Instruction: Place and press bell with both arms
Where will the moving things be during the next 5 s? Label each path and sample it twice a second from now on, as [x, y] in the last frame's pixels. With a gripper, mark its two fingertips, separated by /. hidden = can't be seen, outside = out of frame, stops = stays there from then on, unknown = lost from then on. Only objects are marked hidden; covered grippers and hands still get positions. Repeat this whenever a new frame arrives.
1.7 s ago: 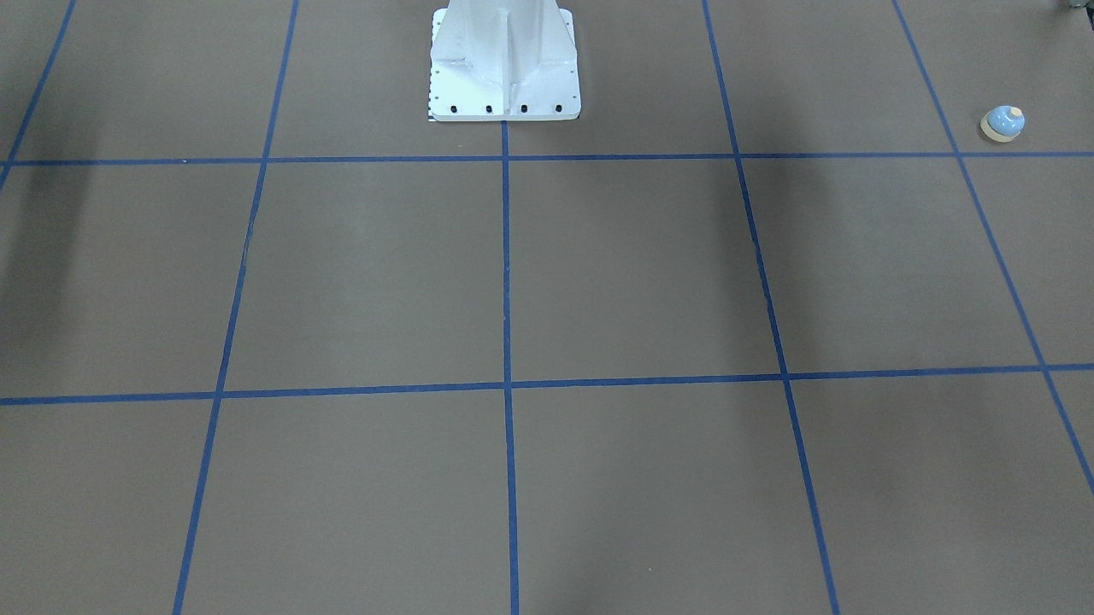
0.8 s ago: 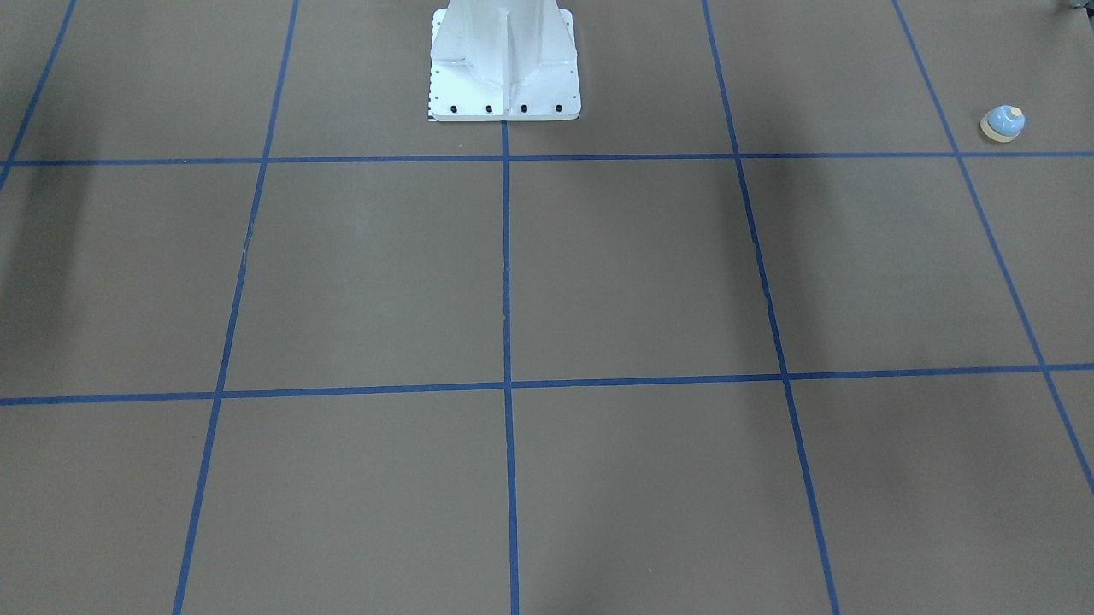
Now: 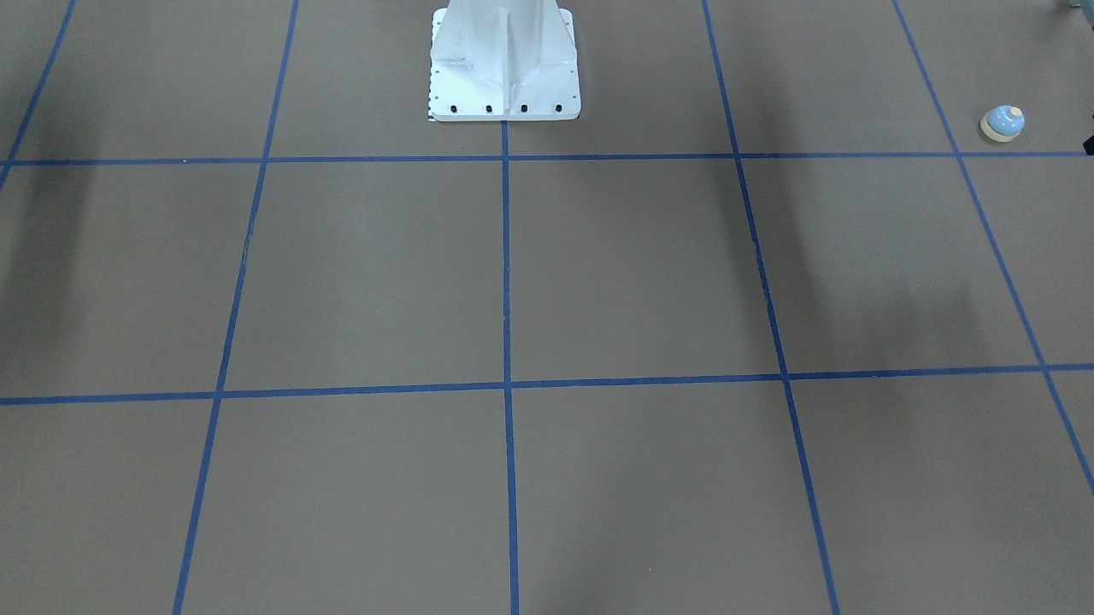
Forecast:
robot's left gripper: outside/[1087, 153] outside/[1061, 96] outside/[1053, 91] [1092, 89]/[1046, 96] outside/[1048, 116] outside/[1074, 78] outside outside/[1091, 117] [1074, 59]/[1076, 115] [1032, 74]/[1051, 123] [1013, 98]/[1040, 140]

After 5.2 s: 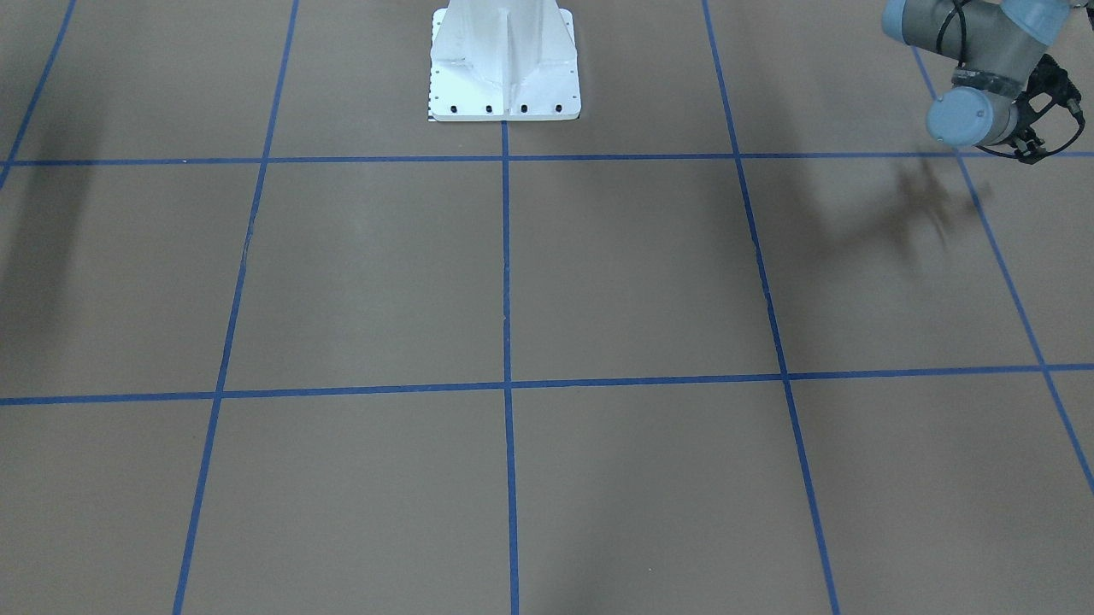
robot's left gripper: [1005, 105]/[1034, 146] [992, 113]/[1021, 152] [994, 112]/[1023, 151] [993, 108]/[1022, 146] [996, 107]/[1021, 140] [1003, 108]/[1023, 133] [1018, 97]/[1037, 123] [1046, 83]/[1059, 113] outside outside [1065, 292]/[1036, 328]

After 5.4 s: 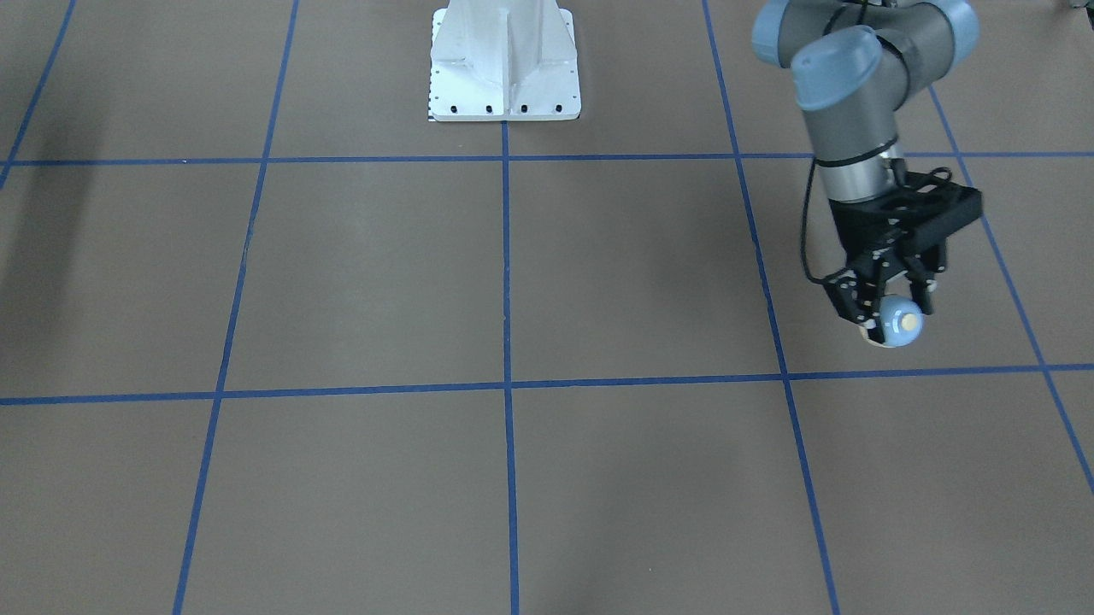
small blue bell: [892, 321] [747, 293] [629, 274] [575, 274] [534, 279] [520, 290] [505, 302] stops
robot's left gripper: [930, 319]/[889, 344] [751, 301]/[704, 309] [655, 280]/[609, 276] [604, 292]/[563, 280] [534, 295]/[494, 278] [516, 312]/[478, 296] [517, 318]/[479, 302] [521, 323]/[484, 307] [516, 321]/[478, 305] [519, 314]/[462, 289] [528, 331]/[467, 302]

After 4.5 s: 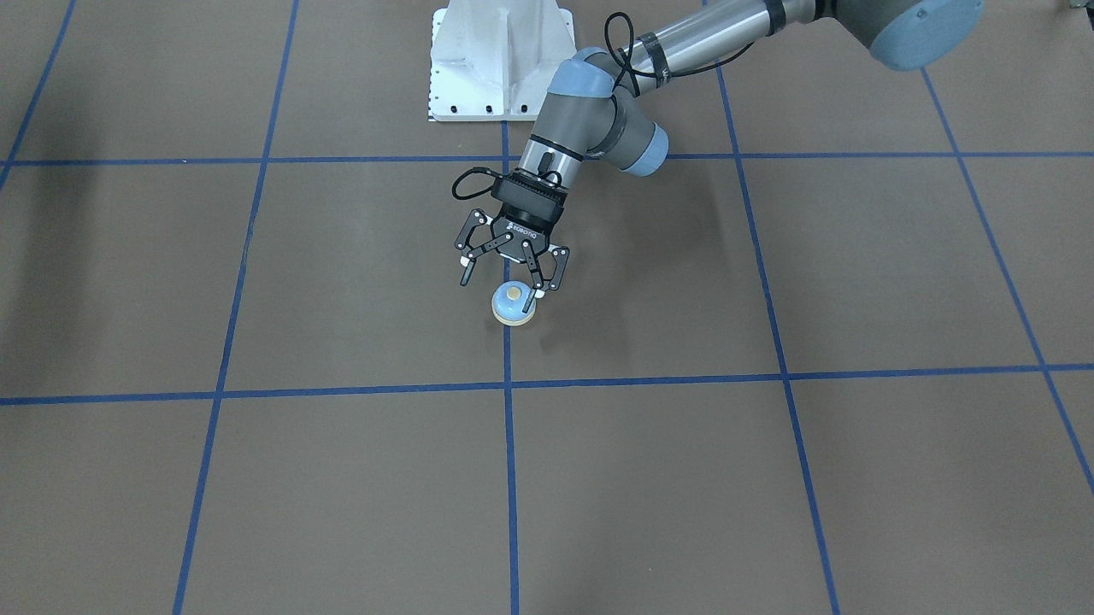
robot's left gripper: [519, 314]/[462, 289] [528, 331]/[467, 303] [642, 396]/[576, 374] [881, 409]/[808, 391] [1079, 385]/[993, 372] outside/[1090, 335] outside/[1083, 301] outside/[1081, 292] stops
robot's right gripper: outside outside outside [78, 268]/outside [218, 262]/[142, 272] [353, 245]/[283, 248] [421, 222]/[356, 221] [459, 227]/[396, 225] [512, 264]/[454, 260] [517, 288]/[488, 284] [504, 287]/[504, 287]

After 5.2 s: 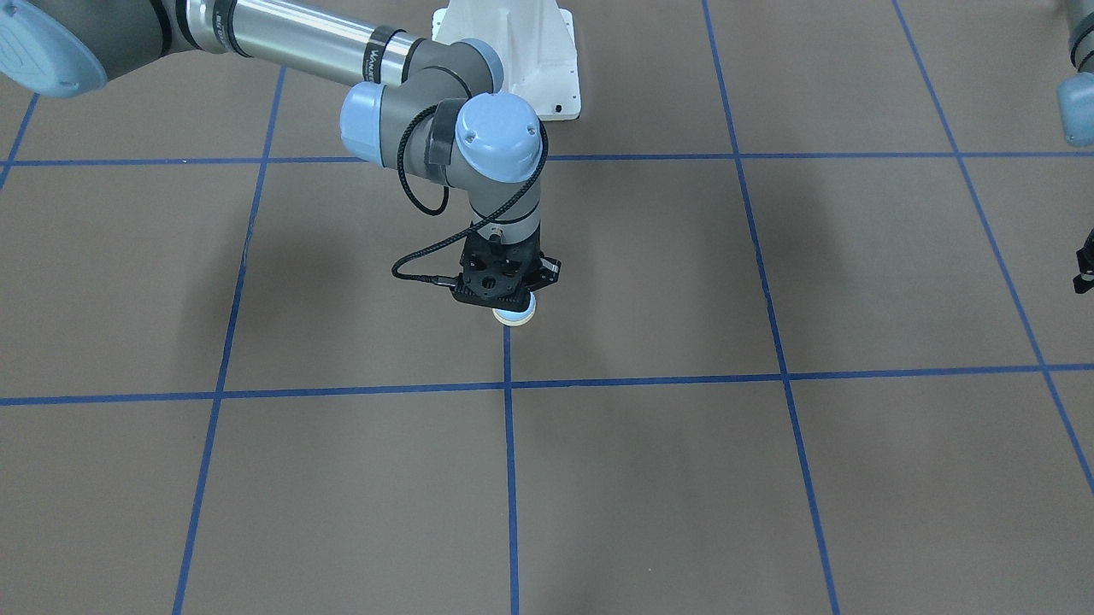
robot's left gripper: outside/[1081, 291] outside/[1081, 291] outside/[1081, 290] outside/[1081, 290] outside outside outside outside outside outside outside
robot's right gripper: [506, 286]/[506, 286] [505, 288]/[505, 288] [504, 290]/[504, 290] [518, 290]/[517, 290] [507, 272]/[451, 269] [351, 254]/[276, 261] [162, 267]/[78, 282] outside outside outside outside

